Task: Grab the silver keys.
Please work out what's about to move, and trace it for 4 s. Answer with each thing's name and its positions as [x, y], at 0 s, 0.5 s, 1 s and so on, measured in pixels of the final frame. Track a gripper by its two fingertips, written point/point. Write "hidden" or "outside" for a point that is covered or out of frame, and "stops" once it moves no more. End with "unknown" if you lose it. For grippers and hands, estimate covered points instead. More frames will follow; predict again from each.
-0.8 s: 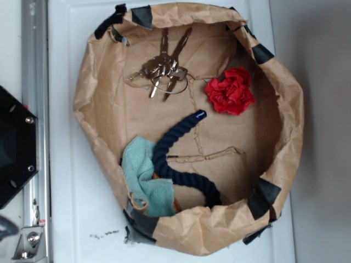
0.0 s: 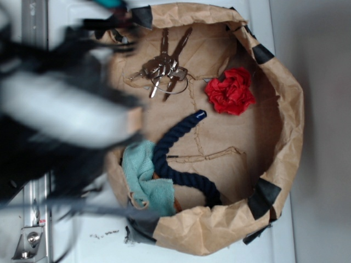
dark blue rope: [182, 159] [182, 159] [182, 159] [182, 159] [182, 158] [182, 158] [185, 160] [188, 163] [188, 163]
black robot gripper: [101, 74]/[101, 137] [137, 51]/[137, 110] [181, 50]/[180, 102] [176, 59]/[172, 103] [170, 61]/[166, 103] [174, 60]/[168, 101] [177, 67]/[173, 93] [179, 74]/[177, 86] [173, 61]/[172, 73]

